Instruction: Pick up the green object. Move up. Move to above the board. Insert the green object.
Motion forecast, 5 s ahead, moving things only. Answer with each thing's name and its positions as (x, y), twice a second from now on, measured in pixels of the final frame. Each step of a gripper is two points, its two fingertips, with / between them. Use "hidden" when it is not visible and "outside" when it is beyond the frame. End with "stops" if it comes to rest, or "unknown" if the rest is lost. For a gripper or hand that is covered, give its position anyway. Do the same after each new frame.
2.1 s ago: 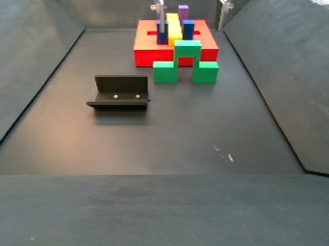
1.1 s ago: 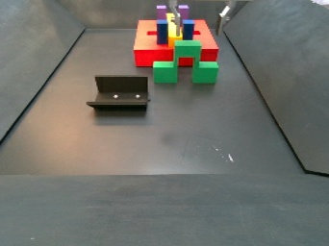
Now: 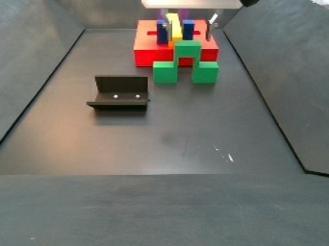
green arch-shaped block: (186, 64) (186, 64) (186, 64) (186, 64) (186, 64) (187, 64) (190, 63) (191, 60) (193, 56) (196, 30) (199, 0)
gripper: (170, 38)/(205, 39) (169, 43)/(203, 43) (169, 54)/(202, 53) (170, 56)/(203, 55) (171, 58)/(204, 56) (180, 57)/(195, 56) (181, 57)/(196, 57) (182, 54)/(197, 53) (183, 53)/(197, 53) (184, 27)/(200, 27) outside

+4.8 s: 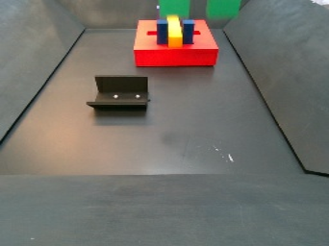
green arch-shaped block: (199, 0) hidden hidden hidden (177, 0) (173, 5) (173, 11) (172, 16) (173, 16) (173, 17) (175, 20)
gripper: outside outside outside outside outside outside (165, 4)/(178, 3) (164, 10)/(177, 9) (165, 10)/(177, 10) (165, 10)/(177, 9) (168, 12)/(180, 12)

